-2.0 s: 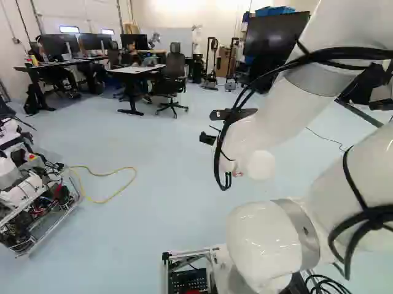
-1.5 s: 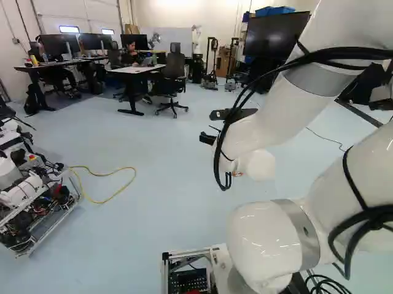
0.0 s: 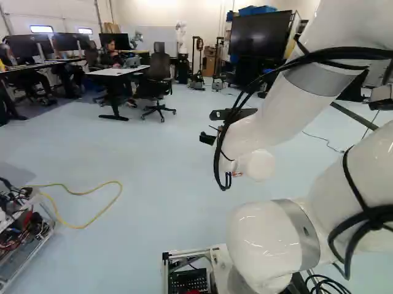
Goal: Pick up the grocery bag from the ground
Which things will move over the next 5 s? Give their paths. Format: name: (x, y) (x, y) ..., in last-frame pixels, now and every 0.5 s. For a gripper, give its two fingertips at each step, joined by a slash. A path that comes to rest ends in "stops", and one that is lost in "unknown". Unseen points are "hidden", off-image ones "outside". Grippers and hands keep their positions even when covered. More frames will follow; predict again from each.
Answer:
brown paper grocery bag: (228, 139) (211, 146) (204, 154) (200, 161) (198, 172) (200, 186) (203, 202) (205, 208) stops

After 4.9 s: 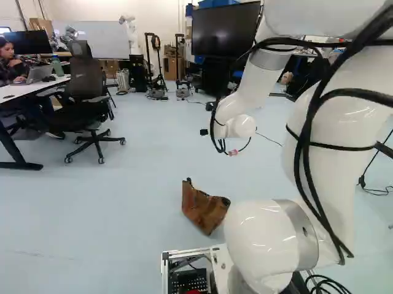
robot's right gripper: (202, 133)/(225, 131) (196, 134)/(216, 129) (190, 146)/(206, 137) (186, 161)/(199, 149) (189, 175)/(200, 161) (192, 185)/(201, 171) (193, 194)/(201, 179) (195, 202)/(201, 187) (194, 207)/(201, 192) (196, 204)/(199, 197) (197, 198)/(197, 197)

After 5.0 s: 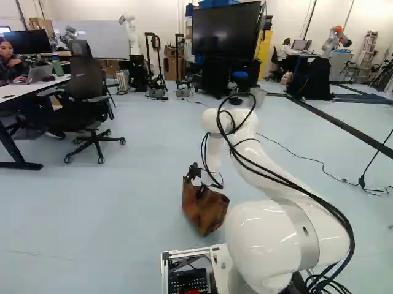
brown paper grocery bag: (204, 207) (205, 202) (205, 196) (204, 190) (203, 182) (203, 176) (204, 170) (204, 167) (204, 164) (204, 159) (208, 152)
robot's right gripper: (197, 198)/(197, 197) (198, 192)/(198, 191) (198, 186)/(198, 185) (198, 179)/(198, 179) (198, 173)/(199, 172) (198, 166)/(199, 165) (198, 158)/(199, 158) (198, 156)/(199, 156) (198, 153)/(199, 153) (201, 147)/(201, 146) (206, 139)/(207, 139)

